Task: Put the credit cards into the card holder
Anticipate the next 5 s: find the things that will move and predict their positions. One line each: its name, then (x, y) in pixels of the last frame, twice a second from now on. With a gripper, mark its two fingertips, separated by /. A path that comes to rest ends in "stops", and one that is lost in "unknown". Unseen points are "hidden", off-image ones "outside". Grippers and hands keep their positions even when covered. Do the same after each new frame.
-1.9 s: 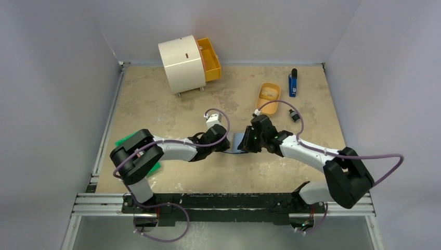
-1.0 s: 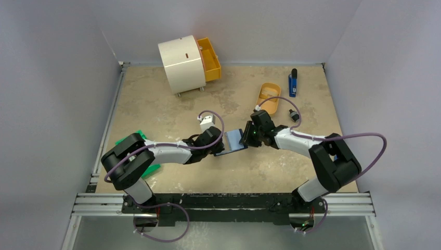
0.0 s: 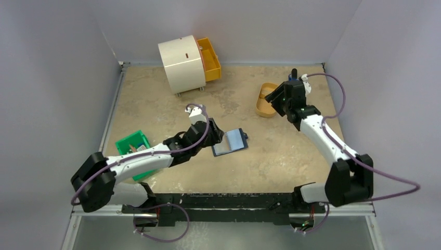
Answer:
orange oval tray: (267, 100) (267, 101) (266, 102) (264, 102) (254, 101) (245, 101) (243, 105) stops
robot's left gripper: (214, 134)/(222, 132) (207, 137)/(215, 135) (206, 138)/(214, 136) (205, 137)/(213, 135) (204, 138)/(212, 136) (203, 139)/(211, 138) (203, 139)/(211, 138) (202, 140)/(210, 138) stops
robot's right gripper: (266, 97)/(273, 105) (257, 90)/(265, 96) (256, 99)/(262, 100) (256, 102)/(256, 102) (248, 103)/(248, 103) (246, 111)/(246, 111) (243, 115)/(243, 115) (241, 115)/(247, 109) (244, 96)/(251, 98) (239, 107)/(249, 114) (241, 103)/(249, 111)

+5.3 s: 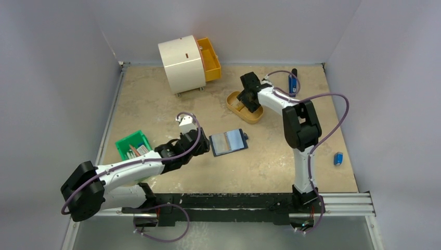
robot's left gripper: (201, 143)/(209, 142) (202, 144)/(210, 143) (202, 144)/(210, 143) (206, 127)/(217, 125) (209, 106)/(223, 103) (199, 116)/(213, 113) (197, 124)/(210, 121) (197, 126)/(209, 124) (197, 127)/(210, 125) stops
robot's right gripper: (242, 101)/(250, 109) (245, 101)/(254, 107) (245, 104)/(255, 108) (242, 104)/(254, 105) (258, 107)/(269, 111) (259, 116)/(269, 121) (263, 115)/(263, 116) (266, 111)/(266, 111) (263, 107)/(273, 108) (239, 100)/(249, 103) (238, 108)/(249, 111)

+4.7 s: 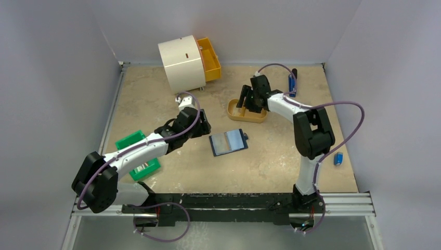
robot's left gripper: (197, 129)/(209, 126) (197, 130)/(209, 127) (197, 130)/(209, 127) (197, 132)/(208, 129) (197, 132)/(208, 129) (200, 129)/(211, 127) (211, 114)/(223, 111) (217, 113)/(229, 110) stops
robot's right gripper: (238, 106)/(249, 109) (238, 107)/(248, 110) (238, 108)/(249, 110) (241, 110)/(246, 110) (246, 111)/(246, 111) (250, 114)/(250, 114) (249, 114)/(255, 117) (245, 111)/(251, 115) stops

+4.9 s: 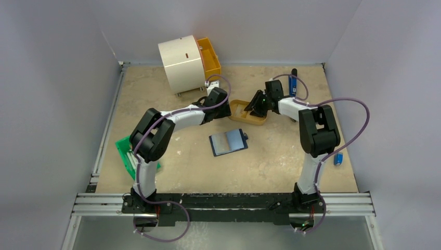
robot's right gripper: (245, 110)/(250, 113) (244, 109)/(247, 111) (244, 109)/(248, 113) (244, 108)/(247, 112) (242, 109)/(244, 111) (239, 109)/(241, 110) (242, 109)/(247, 113) (239, 109)/(242, 111) stops

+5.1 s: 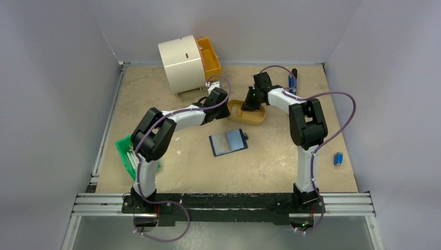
robot's right gripper: (243, 109)/(244, 110) (246, 111)/(246, 111) (249, 114)/(249, 114) (247, 114)/(247, 114) (246, 109)/(248, 111) (244, 110)/(250, 115) (241, 110)/(248, 114) (240, 111)/(243, 112) (244, 112)/(244, 112) (250, 114)/(250, 114) (249, 111)/(249, 111)

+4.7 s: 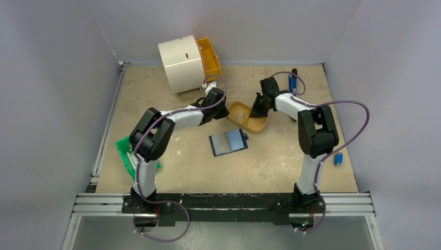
robot's left gripper: (227, 114)/(229, 113) (227, 114)/(229, 114) (228, 115)/(230, 114) (229, 115)/(230, 114) (229, 115)/(231, 115) (228, 115)/(230, 115) (229, 116)/(231, 115) (231, 116)/(238, 113) (217, 110)/(227, 106) (202, 120)/(212, 116) (200, 120)/(210, 116)
robot's right gripper: (251, 115)/(251, 115) (248, 112)/(249, 112) (246, 116)/(252, 119) (242, 113)/(246, 116) (241, 113)/(243, 114) (239, 109)/(241, 111) (239, 110)/(244, 113) (241, 109)/(250, 112) (239, 112)/(253, 116) (233, 109)/(249, 115) (236, 112)/(251, 118)

